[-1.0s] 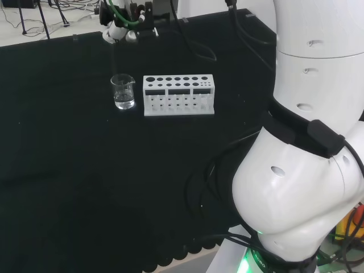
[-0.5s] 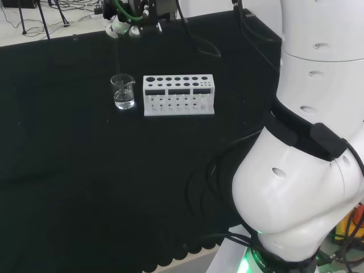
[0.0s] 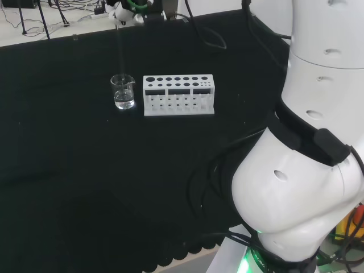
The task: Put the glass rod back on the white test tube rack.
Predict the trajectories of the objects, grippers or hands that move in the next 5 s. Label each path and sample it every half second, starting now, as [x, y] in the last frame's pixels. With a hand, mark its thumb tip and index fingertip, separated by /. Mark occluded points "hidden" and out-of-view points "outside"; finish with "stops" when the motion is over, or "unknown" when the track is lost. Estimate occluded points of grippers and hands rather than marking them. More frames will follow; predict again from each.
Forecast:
glass rod: [121, 53] [137, 43] [154, 36] [172, 35] [192, 36] [189, 42] [183, 46] [189, 48] [187, 53] [186, 64] [184, 69]
five-fingered robot hand: [119, 23]/[114, 20] [137, 14]/[132, 12] [156, 9]/[151, 6] [175, 8]/[169, 6] [196, 9]/[191, 7] [193, 15]/[188, 13] [187, 19]/[181, 17] [192, 22]/[187, 19] [190, 25]/[185, 23] [188, 36]/[184, 34] [185, 42]/[180, 41]

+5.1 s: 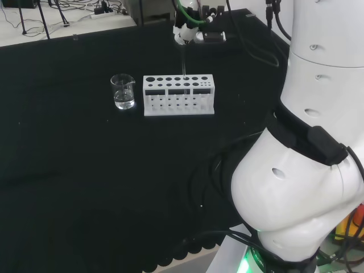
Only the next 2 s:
five-fingered robot hand: [184, 43]/[179, 42] [184, 47]/[180, 45] [187, 48]/[181, 46] [190, 48]/[184, 46] [193, 47]/[187, 46]

